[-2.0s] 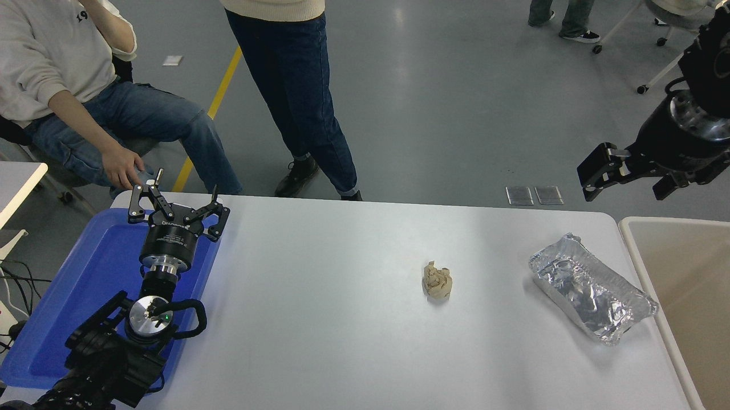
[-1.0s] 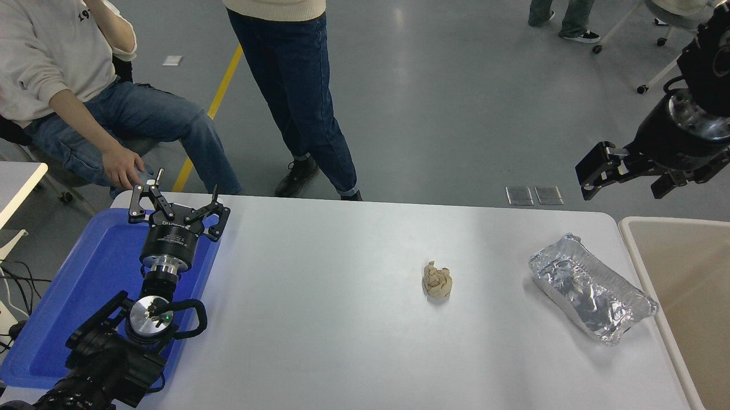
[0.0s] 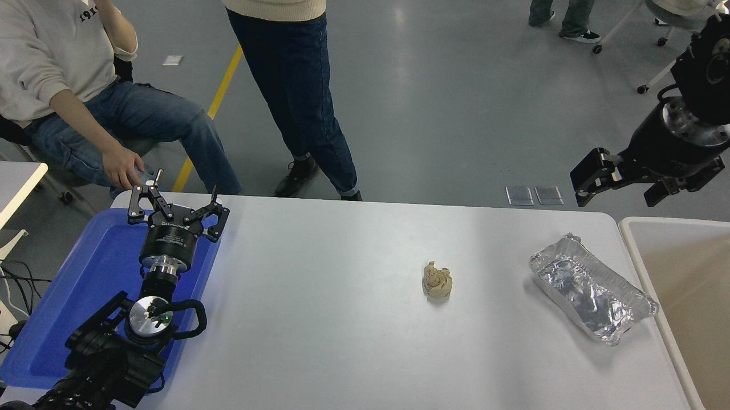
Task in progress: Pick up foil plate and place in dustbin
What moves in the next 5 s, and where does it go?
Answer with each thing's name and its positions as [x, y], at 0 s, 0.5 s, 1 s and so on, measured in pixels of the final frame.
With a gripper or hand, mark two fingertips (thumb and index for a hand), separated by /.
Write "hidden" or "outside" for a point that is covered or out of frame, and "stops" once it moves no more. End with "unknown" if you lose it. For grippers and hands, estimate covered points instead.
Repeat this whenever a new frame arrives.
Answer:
right gripper: [582, 205]/[650, 204] [585, 231]/[653, 233] [593, 262]/[654, 257] [592, 265]/[615, 257] [601, 265]/[604, 253] [611, 272]/[611, 262] [615, 283]/[617, 275] [621, 291]/[629, 303] [606, 298]/[618, 312] [606, 299]/[616, 318] [608, 298]/[614, 320]
left hand: [144, 169]/[138, 184] [144, 169]/[138, 184] [144, 170]/[139, 184] [144, 170]/[139, 184] [144, 170]/[139, 184] [145, 169]/[141, 184] [156, 156]/[153, 172] [156, 156]/[152, 172] [155, 157]/[153, 173] [161, 153]/[158, 169] [159, 151]/[156, 167]
right hand: outside outside outside outside outside outside [80, 58]/[92, 64] [76, 68]/[79, 78] [81, 70]/[83, 80] [96, 79]/[101, 91] [105, 93]/[111, 105]

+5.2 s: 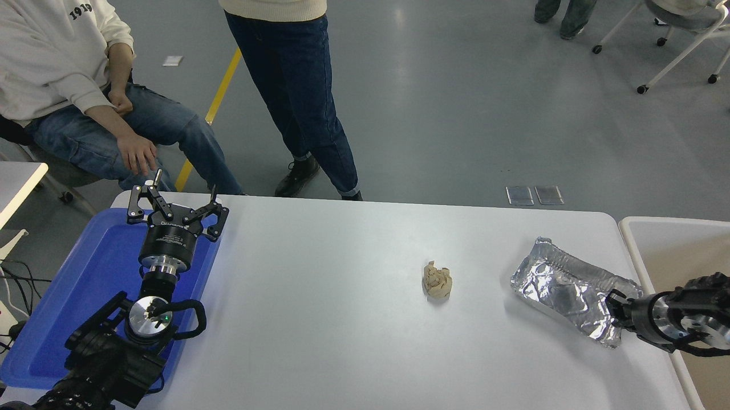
silver foil plate: [576, 292] [581, 272] [579, 255] [585, 225] [599, 199] [660, 210] [714, 242] hidden hidden hidden [725, 261]
right gripper: [609, 297]/[614, 320] [623, 273]/[626, 296] [631, 242]/[633, 270] [650, 196]/[648, 234] [674, 158]/[667, 204] outside outside outside outside outside outside
left hand: [156, 151]/[154, 167] [158, 152]/[155, 168] [160, 150]/[157, 166] [160, 150]/[156, 165] [164, 143]/[163, 157] [167, 140]/[167, 154] [169, 142]/[168, 157] [172, 147]/[171, 161] [169, 148]/[168, 161] [164, 148]/[164, 160] [164, 143]/[164, 157]
right hand: [107, 99]/[113, 110] [103, 91]/[110, 103] [108, 87]/[113, 101] [112, 93]/[118, 108] [107, 106]/[117, 116] [101, 108]/[113, 116] [89, 78]/[96, 86] [84, 63]/[89, 73] [77, 81]/[83, 91] [70, 102]/[76, 111] [109, 117]/[116, 125]

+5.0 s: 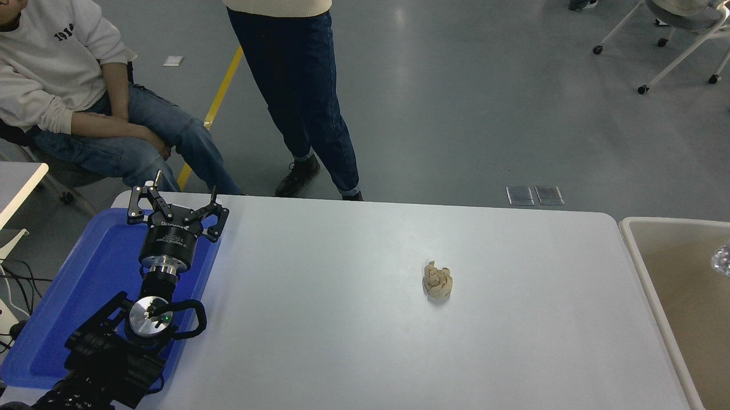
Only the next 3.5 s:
silver foil plate: [725, 261] [723, 280] [724, 290] [724, 292] hidden hidden hidden hidden
right gripper: outside outside outside outside outside outside [725, 320]/[729, 328] [713, 274]/[729, 274]
left hand: [164, 143]/[164, 157] [159, 137]/[160, 149] [151, 130]/[153, 142] [149, 128]/[152, 141] [152, 130]/[154, 142] [139, 123]/[137, 133] [80, 126]/[84, 136] [77, 129]/[83, 141]
right hand: [109, 117]/[116, 125] [110, 117]/[117, 125] [108, 117]/[116, 125] [108, 117]/[115, 124] [114, 118]/[121, 125] [115, 96]/[122, 107] [159, 88]/[175, 94] [156, 95]/[173, 100]

